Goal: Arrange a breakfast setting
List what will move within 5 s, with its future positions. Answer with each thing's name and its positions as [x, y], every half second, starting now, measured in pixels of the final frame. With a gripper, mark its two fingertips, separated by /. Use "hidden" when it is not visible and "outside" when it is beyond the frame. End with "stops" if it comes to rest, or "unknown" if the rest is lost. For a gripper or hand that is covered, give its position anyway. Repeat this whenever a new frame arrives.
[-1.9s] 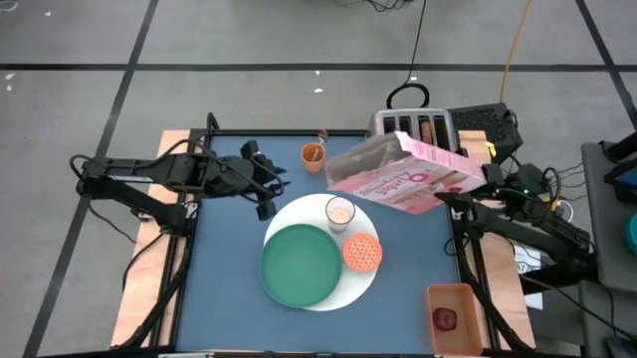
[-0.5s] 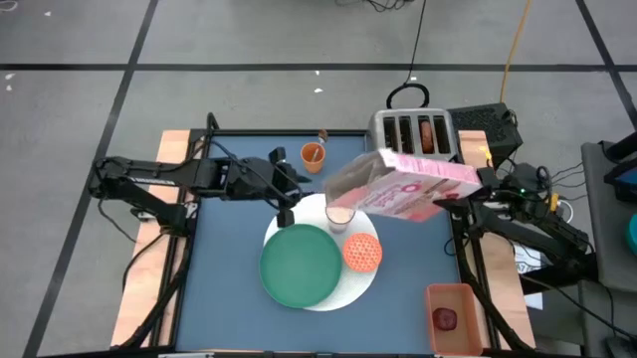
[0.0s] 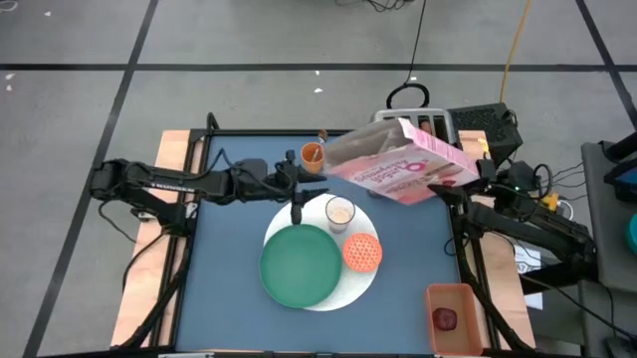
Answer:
pink cereal box: [400, 163] [385, 158] [379, 154] [383, 145] [401, 137] [413, 141] [420, 140] [419, 132] [424, 130] [410, 131] [392, 131]
robot's left gripper: [327, 179]/[329, 189] [327, 171]/[329, 181] [325, 163]/[331, 189] [326, 157]/[333, 185] [351, 154]/[358, 180] [388, 152]/[391, 181] [398, 149]/[397, 183] [412, 144]/[411, 177] [416, 143]/[415, 176] [404, 140]/[396, 170] [400, 138]/[392, 168]
robot's right gripper: [429, 183]/[426, 165] [411, 177]/[408, 160] [409, 174]/[406, 156] [410, 166]/[408, 146] [422, 161]/[421, 141] [428, 165]/[427, 143] [428, 162]/[430, 140] [422, 161]/[423, 140] [425, 161]/[426, 140] [420, 164]/[421, 142] [412, 162]/[413, 142]

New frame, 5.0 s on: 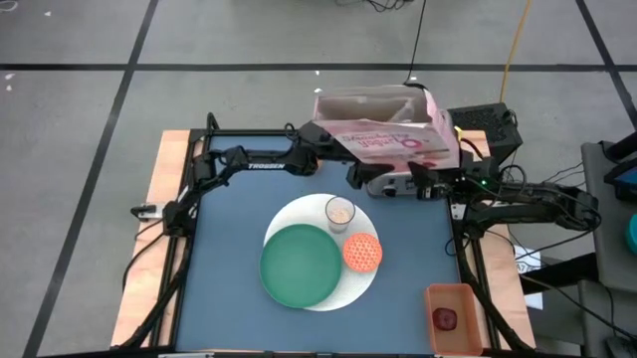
pink cereal box: [392, 131] [390, 126] [390, 125] [390, 124] [390, 122] [390, 121] [380, 106] [372, 84] [369, 70] [373, 67] [384, 100]
robot's left gripper: [400, 138]/[392, 167] [398, 136]/[389, 164] [399, 137]/[389, 164] [398, 138]/[389, 162] [396, 139]/[390, 154] [396, 140]/[390, 155] [386, 132]/[377, 145] [376, 114]/[369, 126] [377, 104]/[372, 117] [366, 96]/[365, 110] [349, 123]/[349, 137]
robot's right gripper: [412, 162]/[413, 142] [410, 159]/[411, 139] [410, 159]/[411, 139] [409, 159]/[411, 139] [408, 159]/[409, 139] [407, 161]/[408, 140] [400, 170]/[401, 138] [408, 174]/[410, 142] stops

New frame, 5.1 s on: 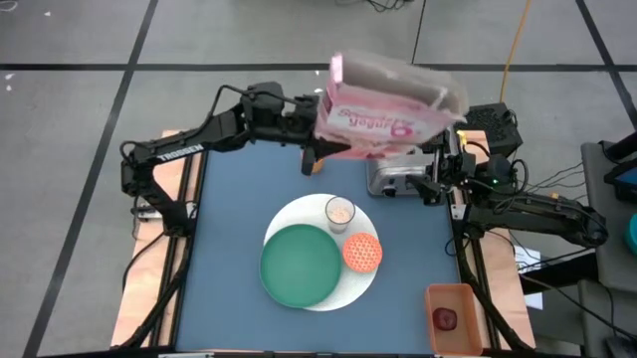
pink cereal box: [386, 108] [380, 114] [363, 127] [361, 142] [361, 139] [358, 140] [301, 152] [293, 174] [298, 199] [303, 224] [306, 233]
robot's left gripper: [349, 129]/[349, 144] [337, 134]/[339, 149] [312, 140]/[316, 155] [308, 147]/[313, 163] [310, 144]/[315, 160] [307, 145]/[312, 161] [274, 163]/[278, 177] [254, 198]/[257, 210] [252, 215]/[257, 227] [260, 234]/[263, 247] [267, 240]/[270, 253]
robot's right gripper: [408, 174]/[410, 141] [408, 174]/[410, 141] [408, 174]/[410, 141] [408, 174]/[410, 141] [408, 174]/[410, 141] [408, 174]/[410, 141] [406, 174]/[408, 142] [402, 176]/[404, 144] [400, 177]/[401, 146] [400, 177]/[402, 145] [393, 181]/[394, 151]

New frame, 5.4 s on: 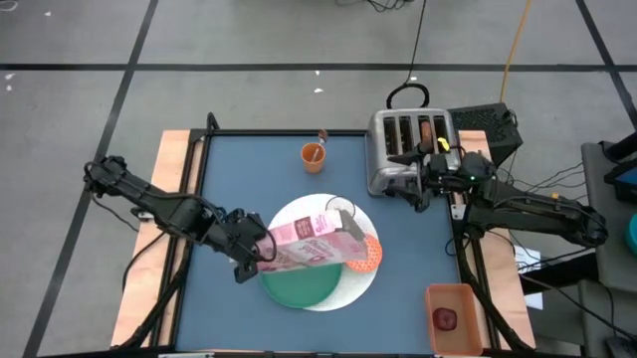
robot's left gripper: [263, 244]/[266, 258] [265, 242]/[269, 254] [267, 246]/[272, 256] [264, 243]/[269, 255] [268, 237]/[273, 251] [266, 235]/[271, 248] [266, 238]/[271, 250] [267, 235]/[273, 246] stops
robot's right gripper: [388, 186]/[387, 160] [386, 205]/[382, 180] stops

